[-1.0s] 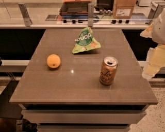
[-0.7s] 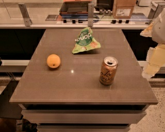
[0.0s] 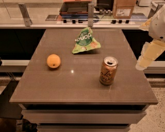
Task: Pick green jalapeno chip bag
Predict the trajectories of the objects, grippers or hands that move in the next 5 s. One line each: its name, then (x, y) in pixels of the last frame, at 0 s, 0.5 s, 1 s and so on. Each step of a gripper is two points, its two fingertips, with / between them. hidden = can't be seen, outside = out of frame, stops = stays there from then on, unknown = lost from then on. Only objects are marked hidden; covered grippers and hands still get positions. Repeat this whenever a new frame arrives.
robot gripper: (139, 68)/(140, 28) (137, 59)/(142, 21) (133, 52)/(143, 17) (127, 46)/(141, 16) (123, 45)/(139, 17) (119, 46)/(137, 20) (111, 48)/(130, 26) (104, 48)/(123, 30) (97, 48)/(115, 34) (92, 45)/(108, 33) (87, 43)/(101, 33)

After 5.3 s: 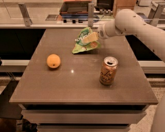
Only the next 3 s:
green chip bag: (86, 42) (86, 42) (86, 42) (86, 41) (86, 41) (86, 39) (87, 31)
robot gripper: (83, 42)/(97, 33) (81, 43)/(93, 35) (80, 45)/(90, 38) (80, 45)/(89, 39) (80, 46)/(88, 40) (82, 42)/(84, 40) (84, 34)/(86, 32)

